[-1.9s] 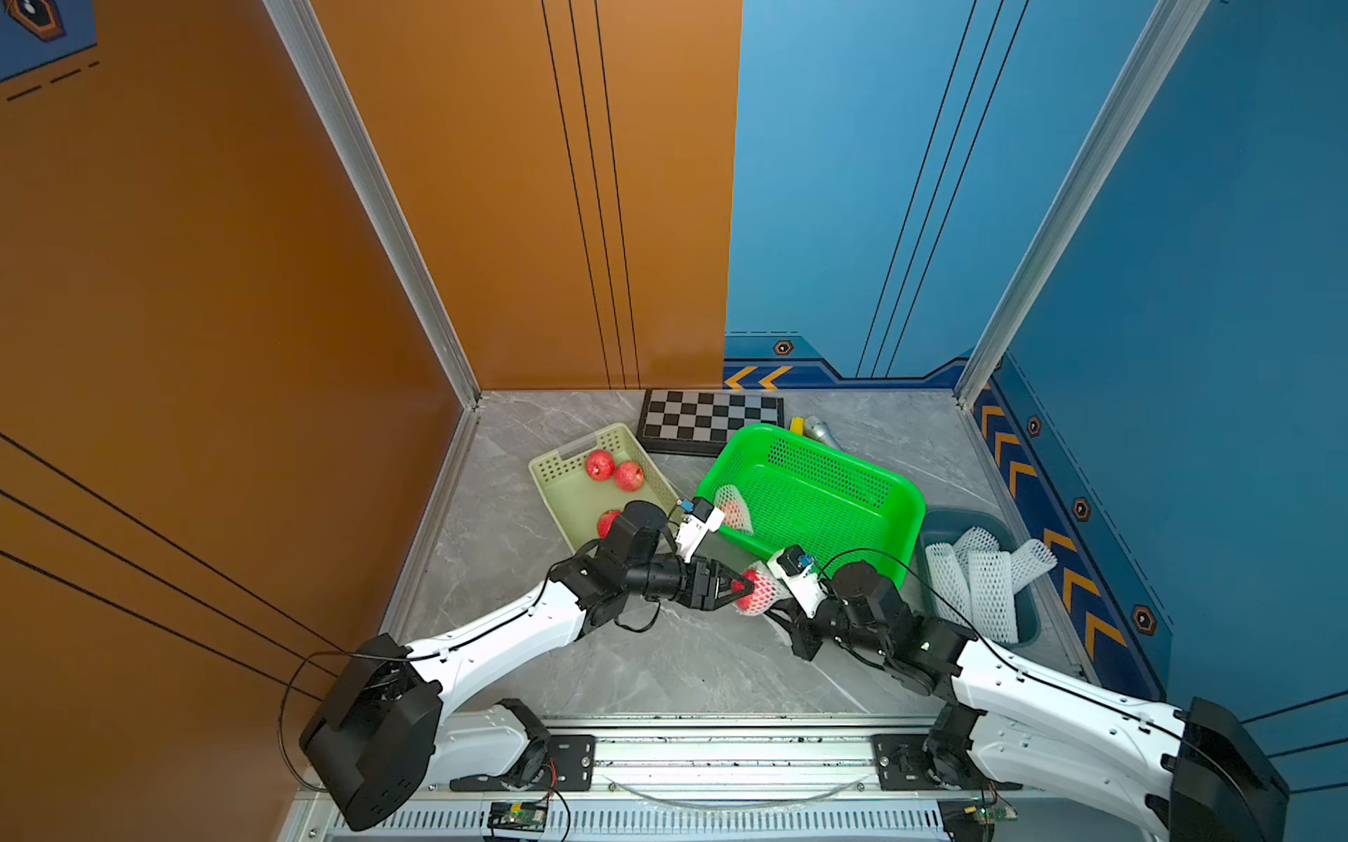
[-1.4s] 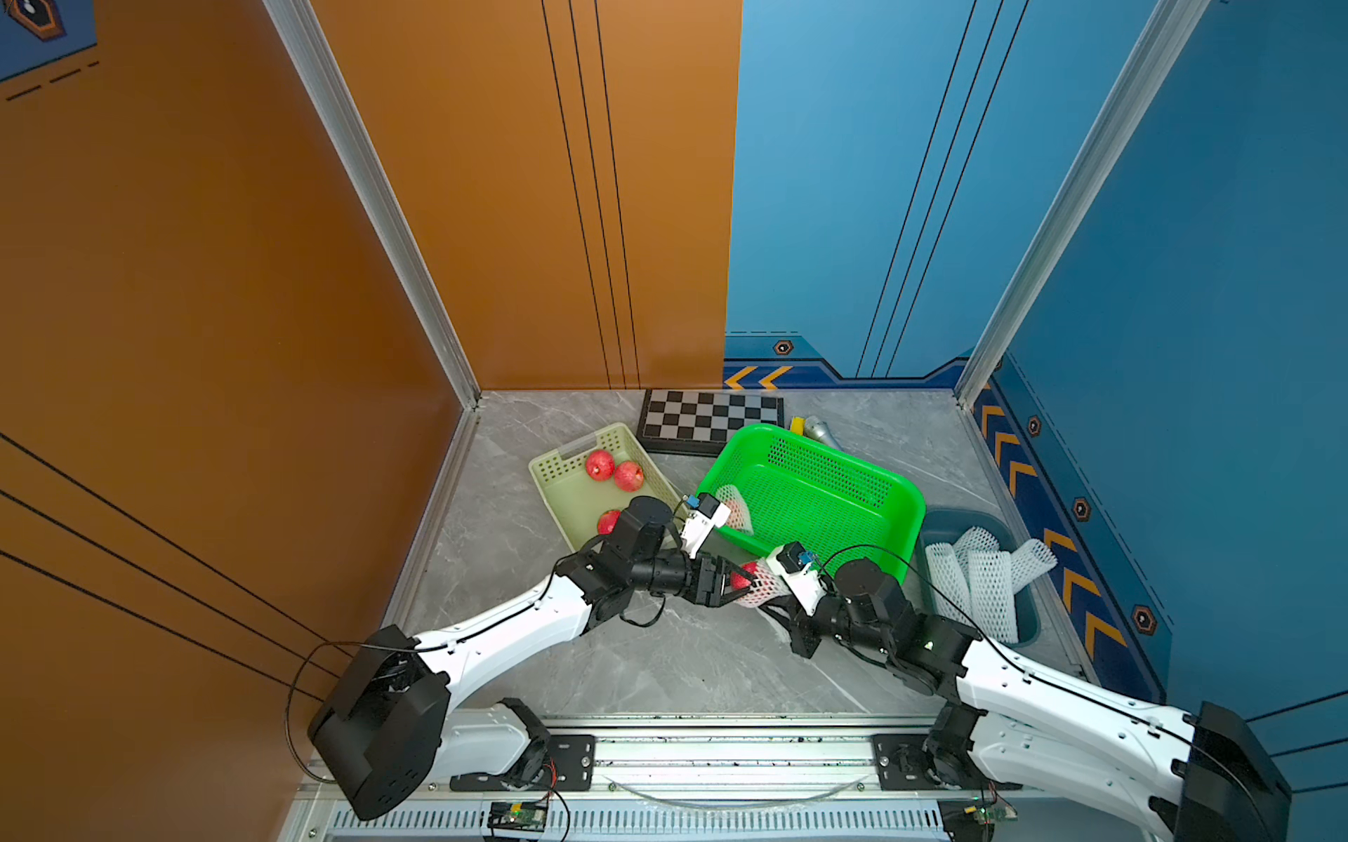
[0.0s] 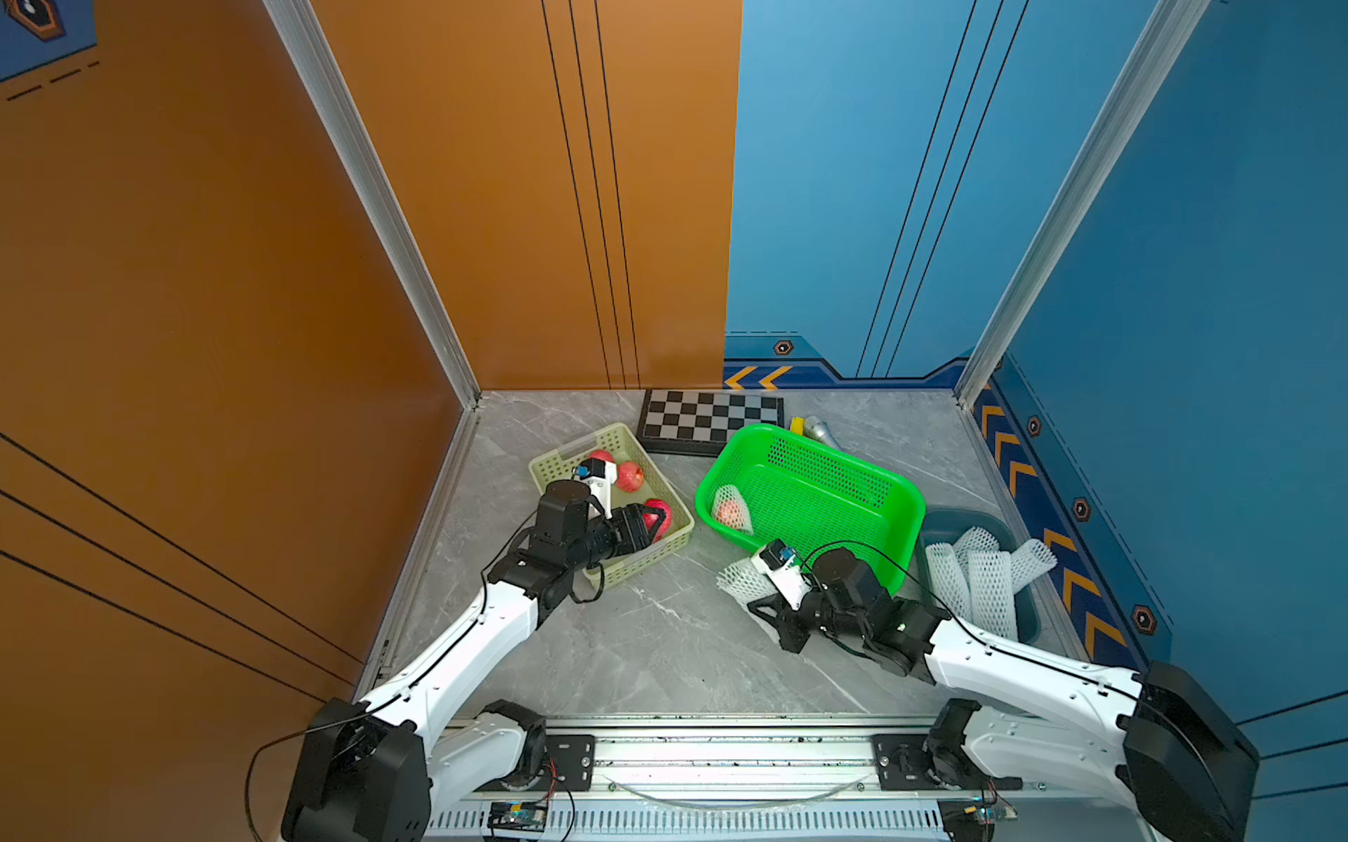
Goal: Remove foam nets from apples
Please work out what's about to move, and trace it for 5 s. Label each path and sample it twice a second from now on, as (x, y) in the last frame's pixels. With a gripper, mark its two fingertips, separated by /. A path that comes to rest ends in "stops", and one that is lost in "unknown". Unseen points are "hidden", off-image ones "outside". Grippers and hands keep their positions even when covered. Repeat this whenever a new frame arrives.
white foam net: (746, 585) (748, 582) (754, 576) (762, 559) (756, 546) (751, 542) (785, 516) (926, 504) (1006, 540) stops
robot's left gripper: (641, 520)/(664, 514) (601, 521)/(640, 505) (645, 516)/(676, 507) (734, 544)/(753, 551) (745, 532)/(746, 533) (731, 523)/(734, 524) (712, 512)/(741, 519) (687, 498)/(716, 502) stops
robot's right gripper: (749, 607)/(751, 605) (750, 605)/(751, 603) (755, 597)/(756, 596) (748, 570)/(749, 569) (746, 591)/(768, 569) (758, 585)/(763, 580) (782, 563)/(783, 562) (929, 544)/(931, 545) (973, 586)/(975, 588) (957, 575)/(1013, 619) (983, 553)/(1039, 603)

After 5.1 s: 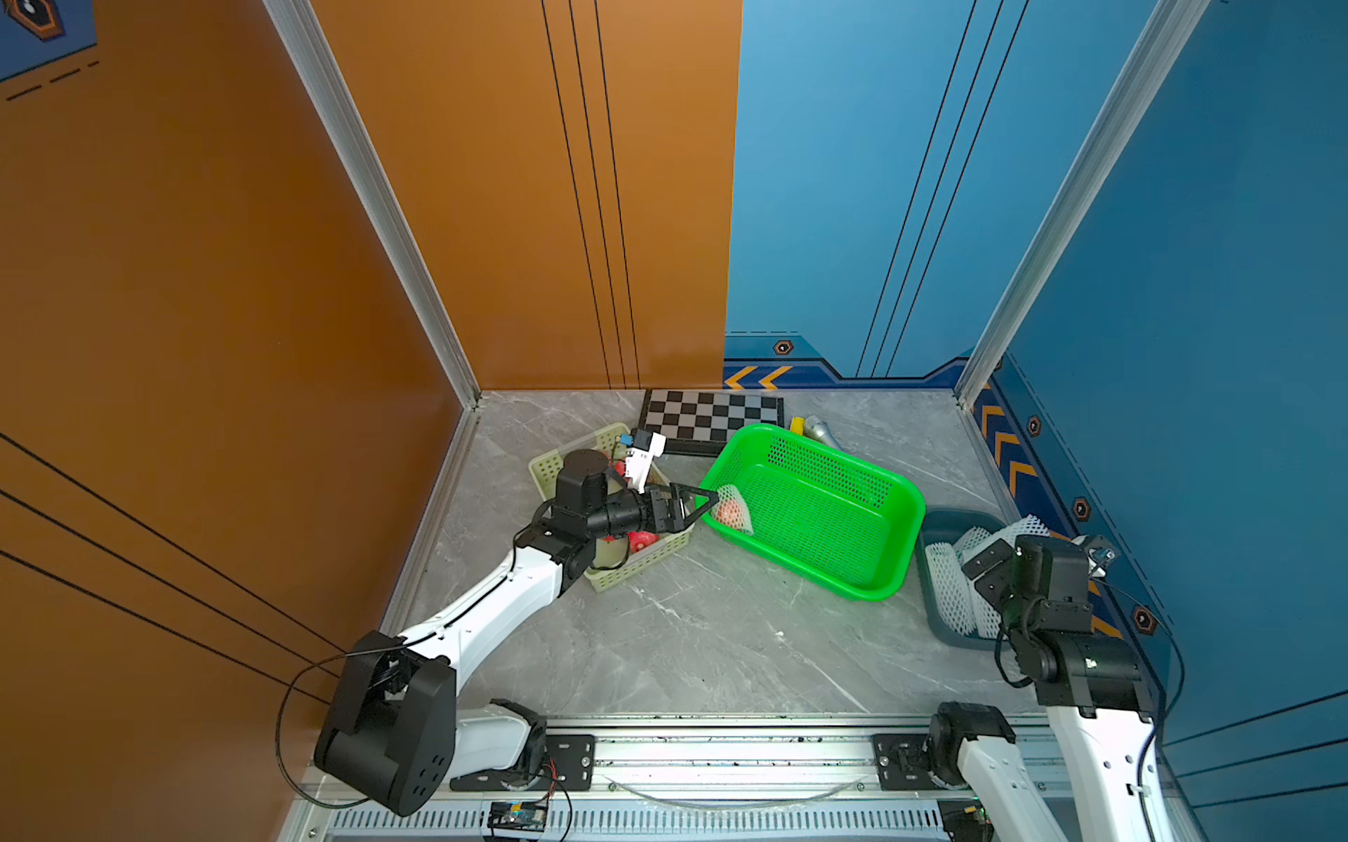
robot's left gripper: (690, 494)/(716, 497) (697, 499)/(722, 503) (697, 498)/(722, 502) (696, 498)/(722, 502) (727, 496)/(752, 504) (837, 494)/(857, 505) (841, 493)/(861, 504) (841, 492)/(861, 502) (800, 468)/(822, 473) (684, 449)/(719, 441) (601, 486)/(641, 468)
robot's right gripper: (989, 554)/(1042, 606) (947, 602)/(986, 657) (971, 555)/(1016, 607) (991, 527)/(1048, 575) (953, 569)/(1001, 616) (975, 592)/(1011, 651) (977, 547)/(1019, 599) (961, 513)/(999, 557) (861, 484)/(877, 508) (766, 492)/(804, 498) (730, 496)/(742, 494)

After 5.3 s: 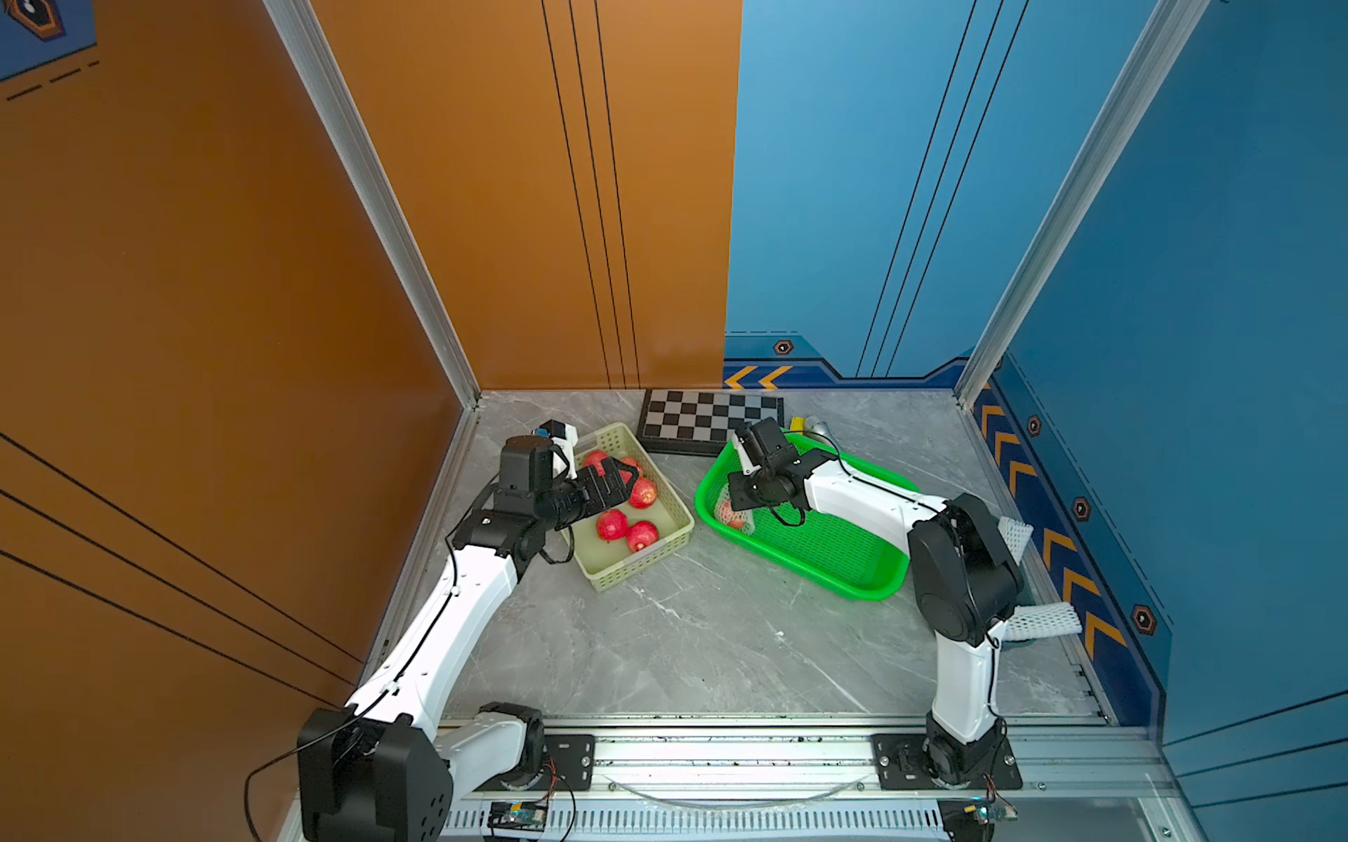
red apple: (731, 512) (749, 502) (746, 495) (742, 491) (741, 480) (733, 589) (733, 628) (734, 637) (733, 638) (724, 639) (721, 638)
white foam net: (733, 507) (751, 499) (746, 495) (742, 489) (743, 480) (733, 586) (735, 625) (736, 634) (735, 636) (727, 639) (723, 638)
robot's left gripper: (595, 491)/(636, 472) (585, 496)/(626, 476) (586, 496)/(627, 477) (585, 498)/(626, 479) (585, 499)/(627, 480) (582, 493)/(625, 479) (592, 513)/(636, 501) stops
robot's right gripper: (737, 492)/(739, 492) (748, 477)/(749, 477) (746, 489)/(776, 481) (755, 507)/(758, 506) (761, 488)/(762, 487) (753, 595)/(754, 594) (754, 655)/(777, 625) (741, 637)/(785, 607) (723, 643)/(767, 631) (725, 661)/(747, 655) (741, 663)/(742, 662)

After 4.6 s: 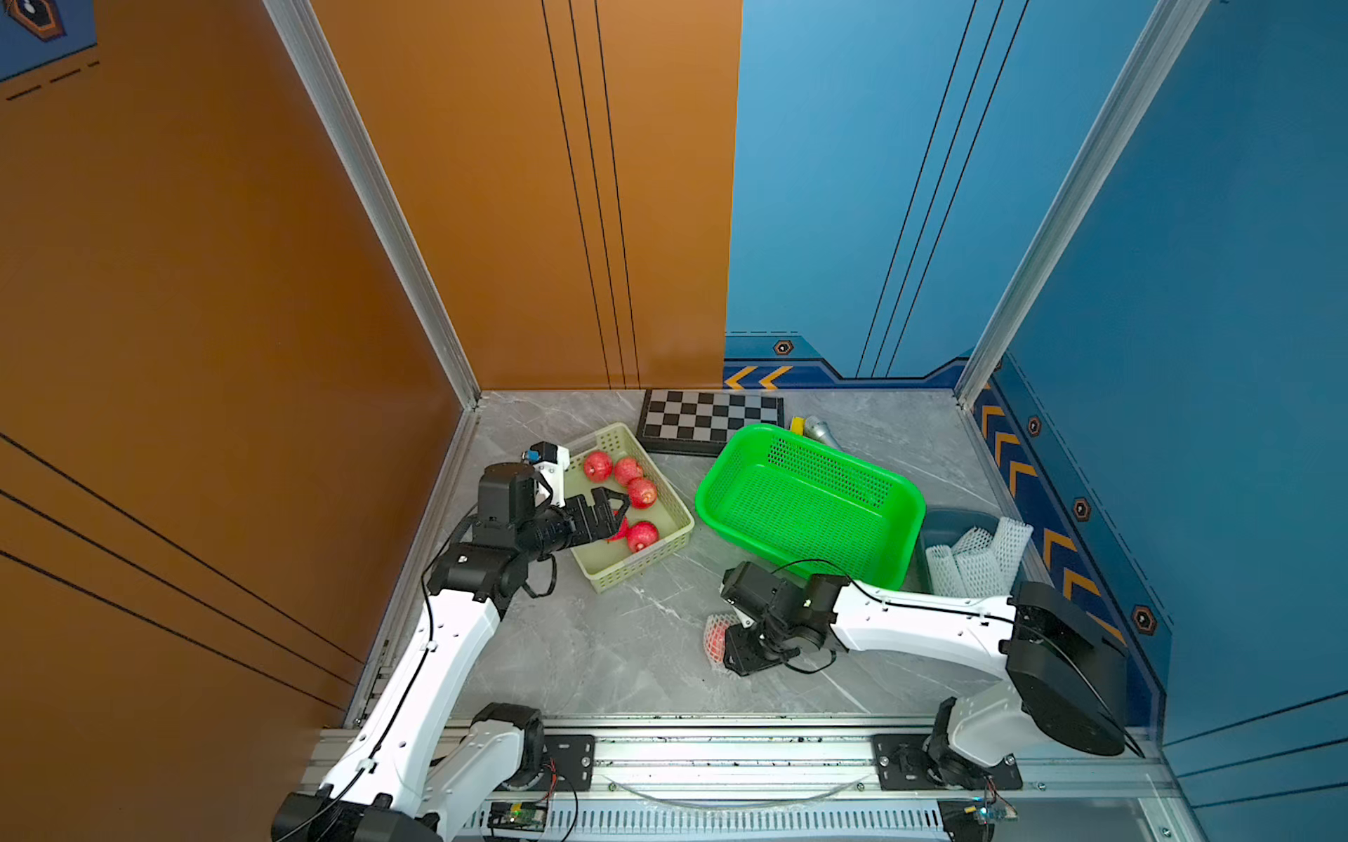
red apple: (722, 640) (720, 638) (720, 638) (720, 638) hidden hidden (718, 640) (729, 628) (736, 619) stops
white foam net: (725, 640) (722, 638) (723, 638) (724, 638) (727, 638) hidden (720, 640) (731, 629) (738, 622) stops
robot's left gripper: (584, 511)/(627, 500) (584, 512)/(628, 500) (585, 512)/(628, 500) (582, 512)/(625, 499) (582, 511)/(624, 497) (581, 510)/(623, 496) (582, 509)/(623, 494) (596, 512)/(635, 499) (657, 574)/(697, 571) (703, 588)/(715, 587) (726, 593)/(736, 594)
robot's right gripper: (726, 663)/(745, 657) (740, 657)/(741, 657) (732, 665)/(751, 628) (722, 672)/(748, 622) (715, 671)/(744, 625) (711, 678)/(743, 632) (725, 675)/(754, 636) (738, 655)/(753, 637) (753, 650)/(754, 649) (742, 651)/(742, 649) (747, 635)/(748, 634)

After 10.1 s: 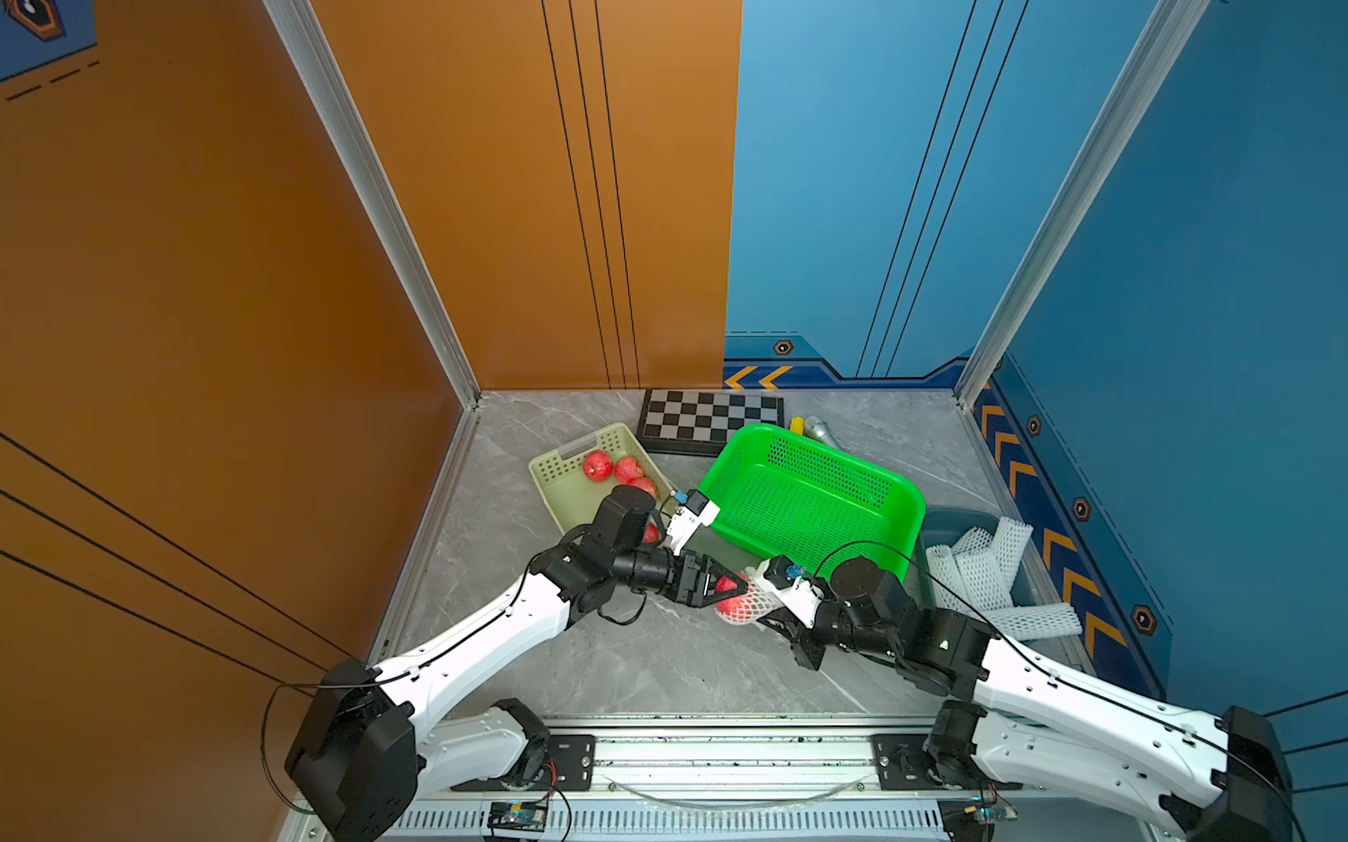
red apple: (735, 602) (733, 598) (733, 602) (734, 599) (731, 589) (725, 577) (716, 562) (712, 546) (716, 551) (730, 565) (743, 549)
white foam net: (746, 602) (746, 600) (746, 602) (745, 599) (743, 591) (738, 582) (727, 575) (714, 562) (716, 566) stops
robot's left gripper: (726, 581)/(745, 588) (720, 577)/(741, 584) (725, 577)/(735, 581) (723, 577)/(739, 583) (724, 581)/(739, 587) (708, 566)/(722, 570) (701, 554)/(714, 554) (697, 540)/(709, 539) (702, 544)/(714, 543) (719, 564)/(731, 564) (705, 553)/(726, 552)
robot's right gripper: (756, 616)/(756, 614) (756, 615)/(757, 614) (756, 615)/(757, 614) (758, 610)/(759, 609) (754, 607)/(754, 605) (753, 595)/(754, 593) (736, 596)/(737, 595) (713, 622)/(741, 576) (724, 602)/(755, 556) (717, 584)/(743, 543) (730, 562)/(747, 540)

